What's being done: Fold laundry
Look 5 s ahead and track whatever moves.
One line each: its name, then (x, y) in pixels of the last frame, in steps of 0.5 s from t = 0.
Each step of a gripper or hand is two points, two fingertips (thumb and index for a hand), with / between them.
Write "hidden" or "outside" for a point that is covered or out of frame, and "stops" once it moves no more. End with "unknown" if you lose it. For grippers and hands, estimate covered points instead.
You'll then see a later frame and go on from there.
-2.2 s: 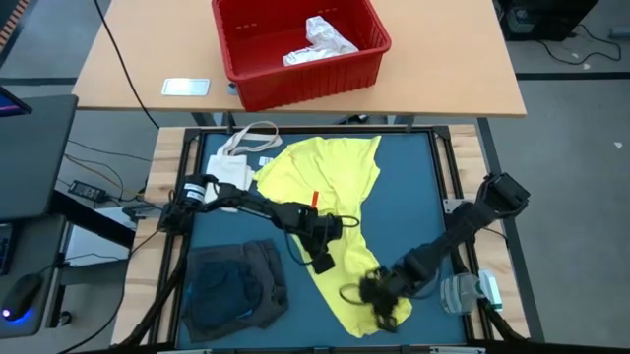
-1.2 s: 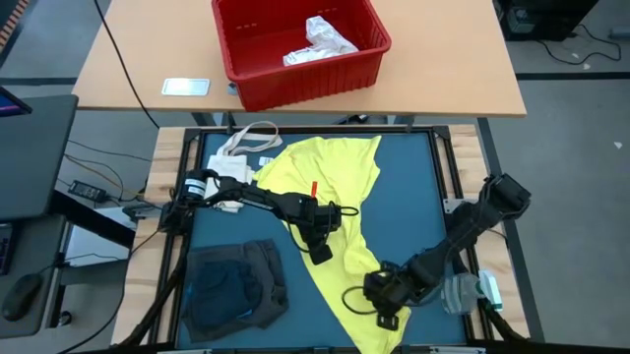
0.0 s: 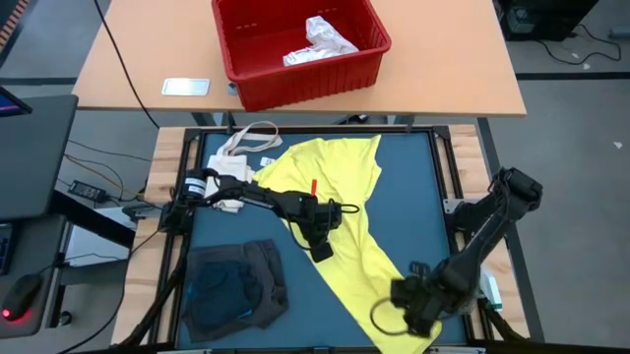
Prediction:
yellow T-shirt: (345, 234) (345, 234) (345, 234) (345, 235) (345, 235) (345, 235) (345, 235) (345, 238) (344, 241) (344, 244) (344, 247)
robot's left gripper: (322, 244)/(322, 244) (322, 237)/(322, 238) (322, 237)/(322, 237) (323, 237)/(323, 237) (320, 210)/(321, 211) (312, 154)/(319, 160) (312, 133)/(316, 138) (307, 123)/(311, 128) (323, 122)/(323, 128) (325, 148)/(322, 155) (329, 152)/(326, 162)
robot's right gripper: (406, 313)/(406, 300) (397, 288)/(398, 276) (398, 312)/(398, 312) (406, 352)/(406, 352) (394, 350)/(394, 337) (374, 223)/(381, 215) (372, 174)/(381, 175) (362, 171)/(364, 171) (345, 153)/(345, 153) (331, 171)/(331, 171) (328, 168)/(328, 168)

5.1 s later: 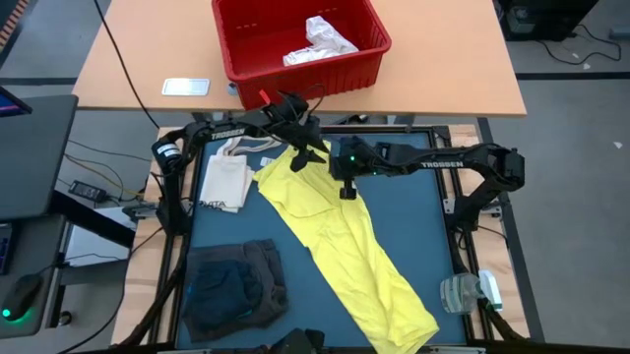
robot's left gripper: (328, 152)/(325, 161) (315, 140)/(316, 147) (321, 183)/(316, 192) (318, 184)/(316, 191) (315, 166)/(315, 166) (300, 130)/(300, 130) (290, 128)/(290, 128) (272, 136)/(272, 136) (274, 148)/(274, 148) (278, 146)/(278, 146) (280, 145)/(280, 145)
robot's right gripper: (329, 173)/(329, 173) (338, 215)/(337, 211) (345, 189)/(351, 185) (357, 196)/(363, 191) (370, 226)/(376, 223) (368, 250)/(376, 247) (364, 264)/(365, 264) (357, 274)/(357, 274) (361, 287)/(365, 287) (382, 308)/(388, 307) (380, 308)/(387, 305)

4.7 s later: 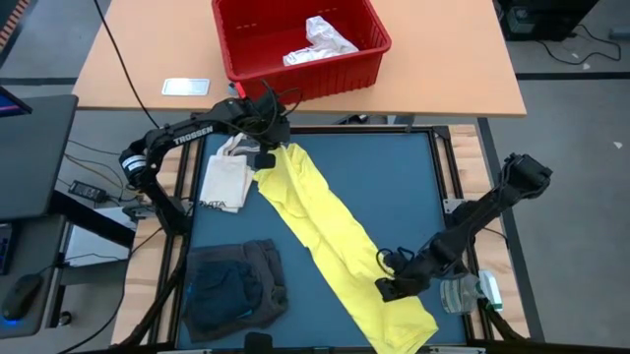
yellow T-shirt: (343, 250) (343, 250) (343, 250) (342, 249) (342, 249) (345, 250) (348, 251) (353, 253) (361, 250) stops
robot's left gripper: (279, 146)/(279, 146) (283, 143)/(283, 143) (279, 147)/(279, 147) (277, 149)/(277, 149) (279, 148)/(279, 148) (289, 151)/(289, 152) (291, 153)/(294, 160) (297, 153)/(300, 160) (297, 144)/(298, 151) (298, 148)/(300, 154) (294, 153)/(295, 158)
robot's right gripper: (384, 301)/(389, 300) (387, 313)/(391, 310) (388, 332)/(389, 331) outside/(385, 349) (399, 344)/(405, 338) (378, 315)/(382, 308) (341, 233)/(344, 229) (360, 222)/(360, 222) (346, 198)/(348, 197) (318, 186)/(323, 184) (331, 190)/(332, 189)

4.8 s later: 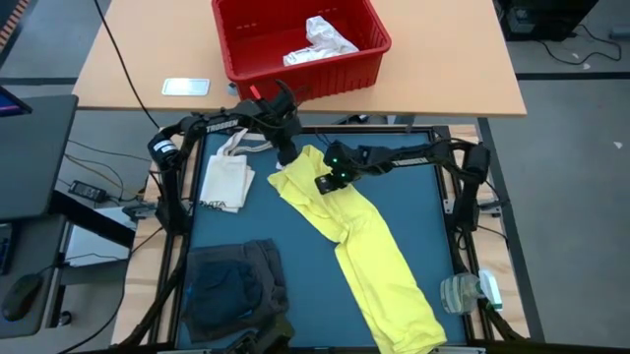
human hand: outside outside (568, 71)/(570, 79) (547, 73)/(549, 80) outside outside outside outside (140, 2)/(126, 4) (69, 18)/(60, 18) outside
robot's left gripper: (294, 150)/(296, 156) (295, 150)/(297, 156) (295, 151)/(297, 156) (293, 152)/(295, 157) (297, 151)/(300, 156) (299, 154)/(303, 160) (302, 157)/(306, 164) (309, 165)/(310, 166) (298, 157)/(299, 157) (305, 158)/(310, 164) (306, 163)/(307, 165)
robot's right gripper: (323, 187)/(324, 187) (331, 183)/(333, 182) (321, 189)/(325, 187) (330, 175)/(330, 175) (327, 201)/(329, 200) (327, 192)/(333, 188) (327, 196)/(333, 193) (329, 193)/(335, 190) (335, 191)/(341, 188) (335, 205)/(342, 202) (336, 205)/(342, 202)

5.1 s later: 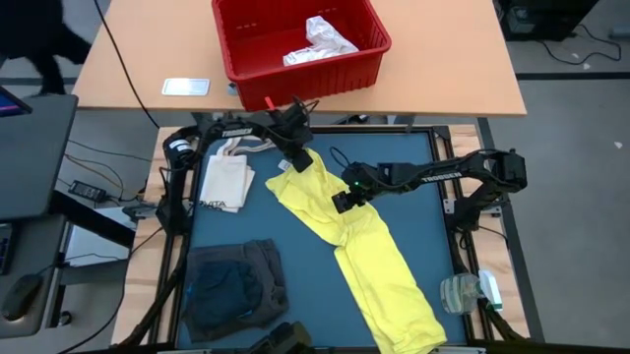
robot's left gripper: (307, 163)/(307, 163) (300, 172)/(300, 172) (284, 195)/(284, 195) (283, 190)/(283, 190) (276, 185)/(276, 185) (261, 180)/(261, 180) (259, 196)/(260, 196) (287, 160)/(287, 160) (307, 156)/(307, 156) (305, 144)/(306, 147) (315, 178)/(316, 180)
robot's right gripper: (336, 205)/(342, 203) (330, 189)/(336, 187) (329, 193)/(333, 189) (324, 199)/(328, 193) (320, 197)/(321, 196) (320, 218)/(320, 218) (314, 231)/(314, 231) (325, 211)/(325, 211) (348, 204)/(348, 204) (344, 201)/(350, 201) (363, 208)/(370, 206)

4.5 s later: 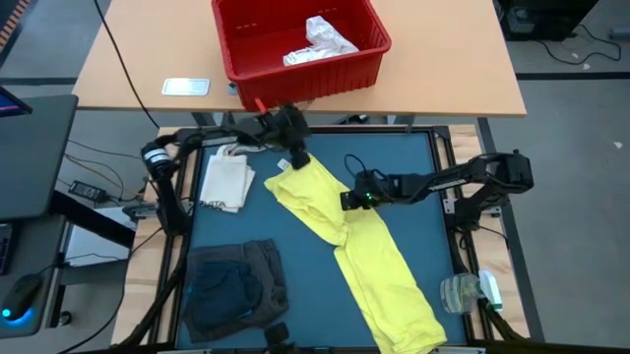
yellow T-shirt: (359, 253) (359, 251) (358, 249) (358, 247) (357, 247) (353, 247) (349, 247) stops
robot's left gripper: (305, 144)/(306, 147) (315, 178)/(316, 180) (311, 196)/(311, 196) (302, 161)/(302, 161) (324, 179)/(324, 179) (339, 287)/(340, 290) (336, 309)/(337, 324) (342, 313)/(337, 327) (342, 321)/(334, 330) (342, 322)/(336, 328) (345, 321)/(345, 321)
robot's right gripper: (344, 201)/(350, 201) (363, 208)/(370, 206) (374, 247)/(379, 244) (370, 251)/(375, 249) (381, 271)/(384, 267) (416, 304)/(414, 296) (385, 314)/(385, 306) (412, 323)/(405, 313) (424, 318)/(414, 310) (411, 326)/(401, 321) (394, 325)/(393, 324)

